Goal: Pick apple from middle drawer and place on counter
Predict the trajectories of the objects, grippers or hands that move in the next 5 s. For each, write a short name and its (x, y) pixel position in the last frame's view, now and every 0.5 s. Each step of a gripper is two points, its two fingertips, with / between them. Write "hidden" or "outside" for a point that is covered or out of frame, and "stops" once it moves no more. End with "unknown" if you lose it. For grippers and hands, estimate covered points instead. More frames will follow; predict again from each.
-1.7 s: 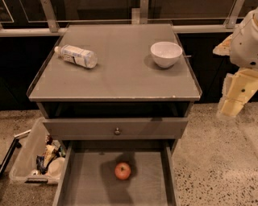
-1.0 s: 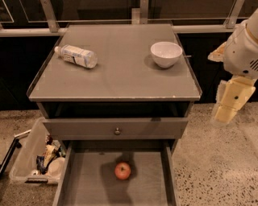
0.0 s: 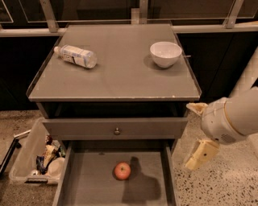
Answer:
robot gripper: (186, 167)/(187, 105) (182, 166)/(185, 109) (174, 168)/(180, 112) (161, 173)/(170, 119) (154, 177)/(162, 124) (148, 180)/(157, 129) (140, 188)/(148, 137) (131, 196)/(138, 146) (128, 197)/(134, 150) (126, 197)/(132, 152) (126, 195)/(133, 153)

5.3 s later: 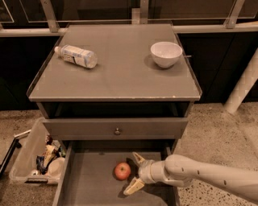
red apple: (123, 171) (123, 171) (123, 171) (122, 171) (121, 172) (122, 172) (124, 172) (125, 170) (128, 162) (130, 147) (129, 137)
robot gripper: (125, 193)/(133, 152) (122, 193)/(132, 154) (119, 192)/(131, 154) (116, 188)/(128, 156) (116, 181)/(123, 162) (116, 180)/(124, 162) (119, 181)/(125, 162) (121, 180)/(126, 158) (124, 173)/(128, 148) (125, 159)/(129, 133) (123, 150)/(127, 123)

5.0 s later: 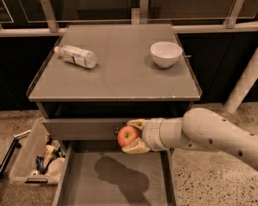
red apple: (129, 137) (127, 120) (125, 99) (123, 76) (121, 52) (125, 51) (130, 55) (133, 59) (130, 62) (127, 65) (126, 67)
robot gripper: (123, 150)/(127, 123) (121, 134)/(125, 106) (119, 112)/(124, 85) (117, 88)/(123, 62) (114, 64)/(122, 39) (117, 60)/(127, 39) (122, 63)/(134, 44) (125, 67)/(137, 48) (122, 69)/(134, 51) (120, 72)/(131, 54) (119, 78)/(134, 53)

